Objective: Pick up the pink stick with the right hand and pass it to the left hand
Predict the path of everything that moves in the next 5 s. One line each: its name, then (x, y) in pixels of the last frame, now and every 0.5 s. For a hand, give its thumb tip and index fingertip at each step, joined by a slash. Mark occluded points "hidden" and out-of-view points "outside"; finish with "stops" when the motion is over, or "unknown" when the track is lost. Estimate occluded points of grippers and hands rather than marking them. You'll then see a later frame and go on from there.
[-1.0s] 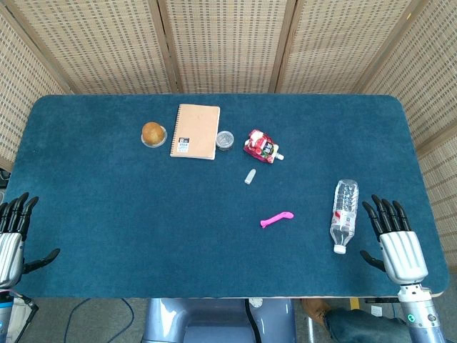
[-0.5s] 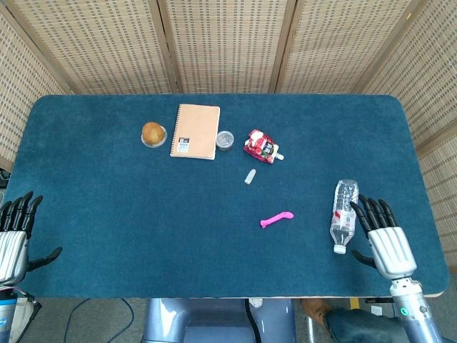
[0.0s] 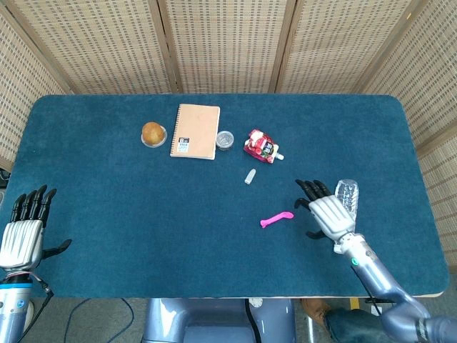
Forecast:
pink stick: (277, 219) (277, 219) (277, 219) (277, 219) (276, 219) (271, 216) (256, 204) (228, 190) (213, 194) stops
left robot hand: (71, 241)/(56, 189) (71, 237)/(55, 186) (72, 238)/(57, 187) (74, 238)/(59, 187) (74, 238)/(60, 188) (76, 239)/(62, 188) (94, 227)/(94, 176) (144, 208)/(157, 168) (181, 200)/(199, 169) (197, 201)/(207, 184) (202, 196)/(207, 187)
right robot hand: (306, 233)/(296, 207) (281, 222)/(275, 206) (283, 222)/(278, 210) (284, 220)/(281, 212) (283, 220)/(281, 213) (278, 218)/(277, 211) (265, 209)/(264, 202) (237, 197)/(237, 189) (221, 199)/(221, 193) stops

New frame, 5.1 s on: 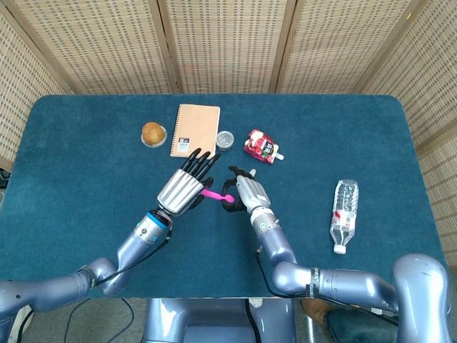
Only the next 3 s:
pink stick: (216, 196) (216, 197) (217, 197) (218, 197) (218, 197) (215, 192) (210, 185)
left robot hand: (204, 195)/(207, 188) (205, 197)/(208, 189) (206, 197)/(208, 191) (206, 197)/(208, 191) (206, 197)/(208, 190) (198, 190)/(200, 184) (185, 180)/(187, 174)
right robot hand: (223, 202)/(224, 195) (222, 203)/(223, 197) (224, 202)/(224, 196) (224, 202)/(225, 196) (225, 203)/(226, 196) (230, 201)/(230, 195) (238, 199)/(238, 192)

